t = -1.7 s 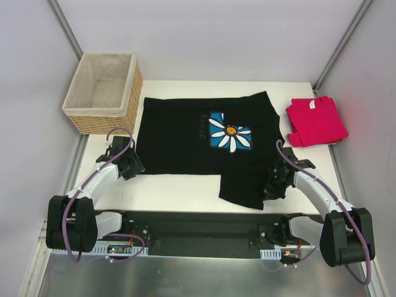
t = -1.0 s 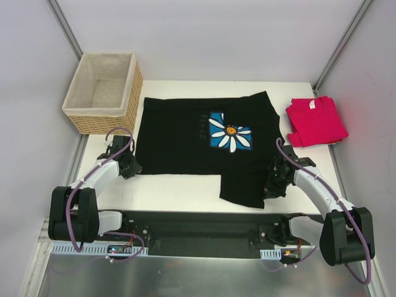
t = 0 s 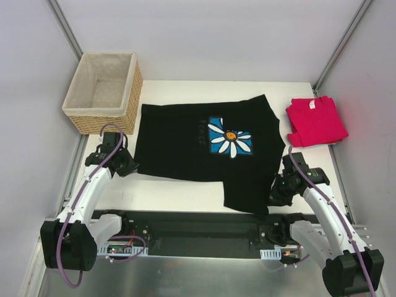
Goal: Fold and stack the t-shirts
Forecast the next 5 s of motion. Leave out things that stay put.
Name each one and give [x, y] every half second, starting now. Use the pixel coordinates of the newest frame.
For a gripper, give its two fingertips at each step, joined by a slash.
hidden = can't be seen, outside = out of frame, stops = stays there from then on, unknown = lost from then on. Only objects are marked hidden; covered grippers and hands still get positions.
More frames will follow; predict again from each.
black t-shirt with daisy print: [214, 147] [214, 150] [213, 148] [212, 144] [211, 140] [211, 139] [211, 137] stops
robot's left gripper: [135, 170]/[136, 169] [134, 171]/[135, 171] [134, 163]/[135, 163] [136, 158]/[137, 158] [137, 156]/[138, 156] [138, 152]/[139, 152] [137, 150]/[137, 150] [137, 149]/[138, 149] [137, 150]/[138, 149] [136, 149]/[137, 149] [132, 151]/[138, 148]
robot's right gripper: [267, 204]/[267, 204] [270, 201]/[270, 201] [270, 177]/[270, 177] [269, 151]/[269, 151] [264, 129]/[264, 129] [261, 132]/[261, 132] [263, 132]/[263, 132] [264, 124]/[264, 124] [261, 123]/[261, 123] stops

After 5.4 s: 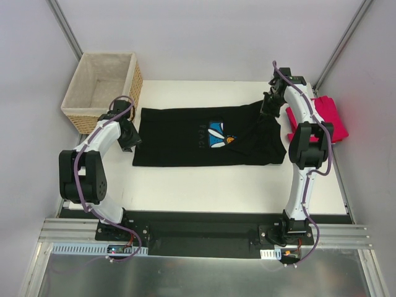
robot's right gripper: [259, 122]/[259, 122] [253, 120]/[256, 121] [258, 91]/[265, 94] [253, 138]/[257, 141] [247, 144]/[251, 147] [247, 147]/[252, 150] [246, 149]/[251, 152] [247, 147]/[247, 147] [238, 138]/[238, 138] [230, 131]/[230, 131] [228, 127]/[228, 127]

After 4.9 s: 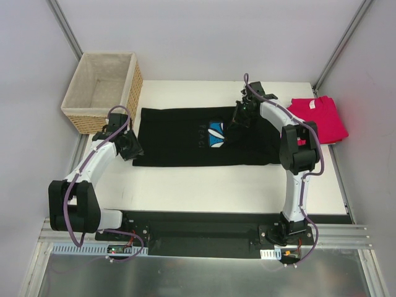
robot's left gripper: [136, 156]/[142, 153] [137, 157]/[143, 154] [138, 157]/[144, 154] [139, 157]/[145, 154] [140, 158]/[145, 155] [140, 157]/[145, 154] [139, 157]/[144, 154] [140, 159]/[145, 156] [151, 163]/[151, 163] [151, 158]/[151, 158] [151, 153]/[152, 153]
robot's right gripper: [228, 128]/[228, 128] [220, 123]/[220, 123] [217, 115]/[223, 116] [266, 130]/[274, 134] [269, 151]/[277, 154] [265, 147]/[265, 147] [272, 155]/[272, 155] [272, 137]/[273, 137] [266, 159]/[266, 159] [271, 151]/[271, 151] [267, 155]/[267, 155]

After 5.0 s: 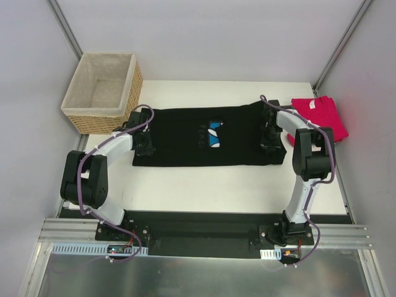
black t-shirt with daisy print: [210, 135] [212, 137] [215, 150] [213, 156] [211, 163] [211, 163] [211, 163] [211, 164] [210, 168] stops
robot's left gripper: [152, 153]/[152, 153] [152, 158]/[153, 158] [153, 172]/[154, 172] [149, 193]/[149, 193] [144, 192]/[145, 192] [141, 173]/[146, 170] [139, 163]/[144, 160] [141, 163]/[146, 160] [142, 153]/[147, 149] [141, 156]/[147, 153] [175, 170]/[179, 169]
robot's right gripper: [266, 154]/[266, 154] [268, 158]/[268, 158] [273, 173]/[273, 173] [270, 187]/[270, 187] [272, 182]/[272, 182] [284, 171]/[284, 171] [281, 176]/[281, 176] [280, 180]/[280, 180] [280, 198]/[280, 198] [285, 160]/[290, 162] [272, 169]/[277, 171]

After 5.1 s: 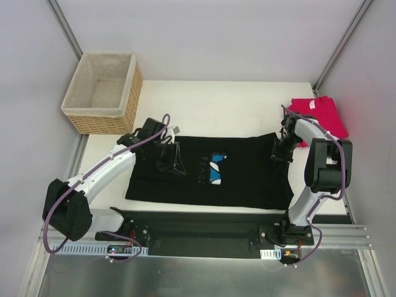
robot's left gripper: [182, 172]/[185, 172] [222, 187]/[223, 187] [234, 187]/[235, 187] stops
robot's right gripper: [270, 169]/[275, 171] [269, 167]/[273, 169] [269, 166]/[274, 168] [266, 165]/[270, 168] [266, 168]/[271, 171] [266, 172]/[271, 175] [266, 173]/[266, 173] [266, 174]/[269, 176] [270, 177]/[274, 179] [271, 158]/[275, 160] [271, 158]/[274, 160]

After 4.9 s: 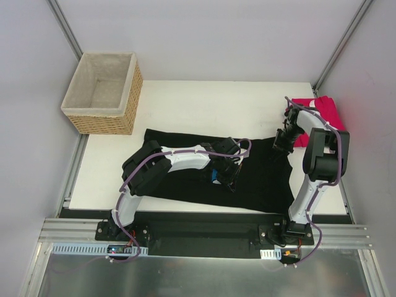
robot's right gripper: [271, 158]/[274, 160] [268, 160]/[271, 162] [269, 163]/[269, 163] [272, 144]/[272, 144] [271, 135]/[271, 135] [274, 115]/[274, 115] [268, 107]/[271, 109] [277, 132]/[280, 135] [276, 142]/[280, 144] [274, 138]/[278, 139] [274, 139]/[274, 139]

